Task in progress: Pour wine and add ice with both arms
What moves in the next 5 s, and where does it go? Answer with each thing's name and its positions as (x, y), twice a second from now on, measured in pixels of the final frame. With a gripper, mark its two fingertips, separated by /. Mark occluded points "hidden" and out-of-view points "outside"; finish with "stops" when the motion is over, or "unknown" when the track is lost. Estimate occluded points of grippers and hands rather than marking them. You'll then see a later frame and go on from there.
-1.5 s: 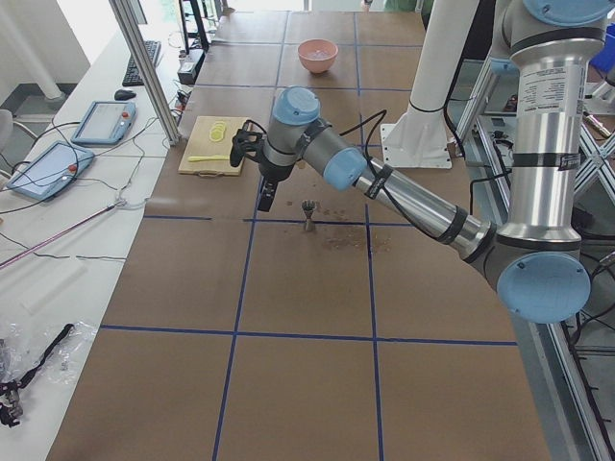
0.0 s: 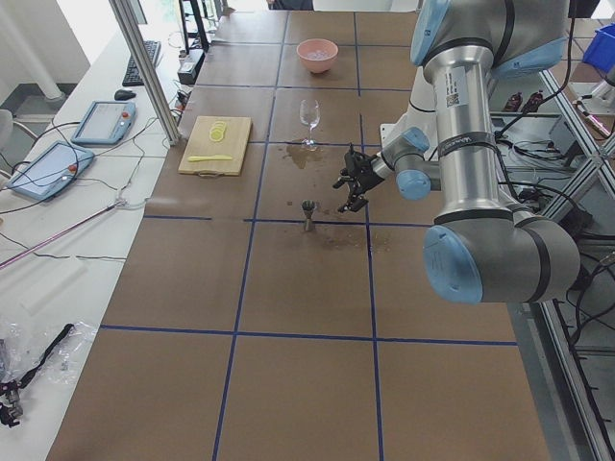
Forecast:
steel jigger: (308, 215) (308, 215) (308, 215) (308, 215) (308, 215) (308, 213) (307, 210) (306, 207) (303, 196) (299, 180) (295, 163)
robot's left gripper: (340, 211)/(335, 189) (327, 218)/(324, 198) (320, 223)/(317, 203) (314, 224)/(312, 206) (305, 224)/(303, 209) (304, 223)/(302, 208) (303, 224)/(301, 212) (301, 220)/(300, 214) (299, 205)/(299, 200) (290, 180)/(289, 176) (286, 159)/(286, 156)

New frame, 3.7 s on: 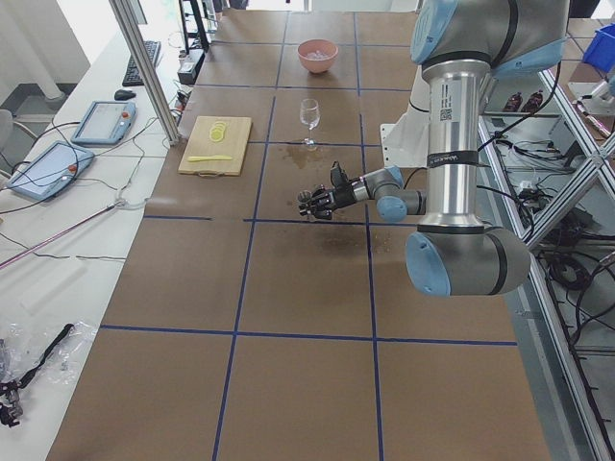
steel jigger: (306, 206) (301, 189) (297, 173) (293, 156) (296, 116) (299, 110) (303, 110) (307, 109) (307, 107) stops
robot's left gripper: (301, 214)/(300, 209) (295, 195)/(295, 190) (287, 170)/(287, 166) (286, 145)/(286, 141) (288, 119)/(289, 116) (289, 117)/(291, 114) (293, 116)/(294, 114) (299, 114)/(301, 113) (299, 111)/(301, 111) stops
robot's right gripper: (290, 6)/(293, 2) (290, 6)/(293, 2) (290, 6)/(293, 2) (290, 6)/(293, 3) (291, 10)/(294, 6) (294, 17)/(297, 12) (303, 30)/(306, 24) (305, 33)/(308, 27) (307, 36)/(310, 30) stops

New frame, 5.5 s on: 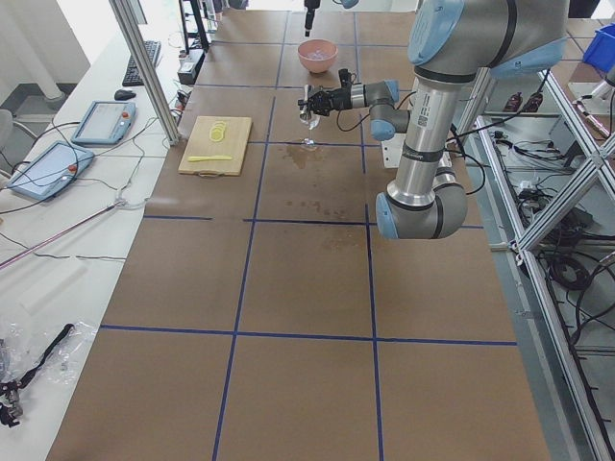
steel jigger: (307, 103) (309, 103) (310, 104) (310, 104) (310, 107) (310, 119) (309, 132) (309, 145) (310, 158) (311, 172) (311, 177)
robot's left gripper: (298, 104)/(300, 108) (301, 102)/(302, 106) (302, 103)/(302, 107) (302, 102)/(303, 107) (302, 106)/(303, 109) (302, 106)/(303, 107) (300, 129)/(301, 130) (300, 157)/(301, 158) (301, 174)/(302, 174) stops
robot's right gripper: (308, 39)/(311, 32) (308, 39)/(311, 32) (308, 39)/(311, 32) (308, 39)/(311, 32) (308, 39)/(311, 32) (308, 38)/(311, 32) (308, 38)/(311, 32) (308, 40)/(311, 33) (311, 47)/(313, 39) (316, 58)/(318, 49) (318, 60)/(319, 53)

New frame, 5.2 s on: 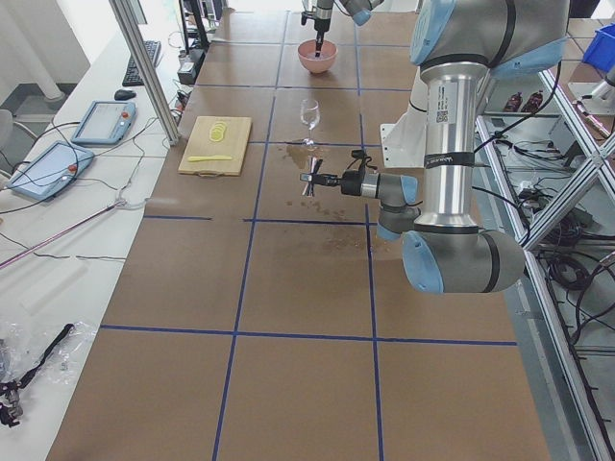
steel jigger: (311, 177) (314, 177) (316, 178) (316, 188) (316, 198) (314, 202) (313, 207) (312, 209) stops
robot's left gripper: (301, 176)/(303, 176) (301, 177)/(303, 177) (304, 178)/(306, 175) (307, 194)/(309, 190) (308, 202)/(309, 198) (306, 205)/(307, 202) (304, 215)/(305, 213) (303, 214)/(305, 210) (304, 213)/(306, 208) (305, 216)/(306, 211) (305, 218)/(306, 213)

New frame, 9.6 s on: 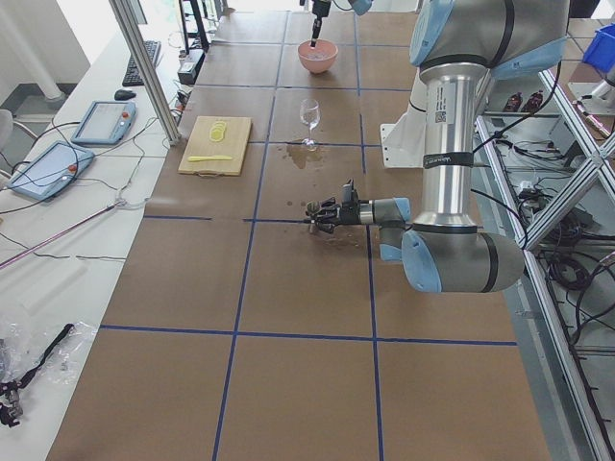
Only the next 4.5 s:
robot's left gripper: (305, 220)/(306, 214) (305, 222)/(307, 212) (308, 224)/(313, 204) (312, 228)/(318, 209) (322, 234)/(330, 214) (338, 238)/(346, 218) (348, 227)/(356, 206) (350, 219)/(357, 197) (349, 218)/(357, 196) (339, 209)/(348, 187)
robot's right gripper: (314, 49)/(314, 47) (308, 50)/(308, 49) (304, 54)/(304, 53) (300, 56)/(300, 57) (296, 62)/(297, 63) (301, 78)/(302, 79) (313, 96)/(313, 96) (313, 99)/(313, 98) (311, 95)/(311, 93) (301, 76)/(304, 74)

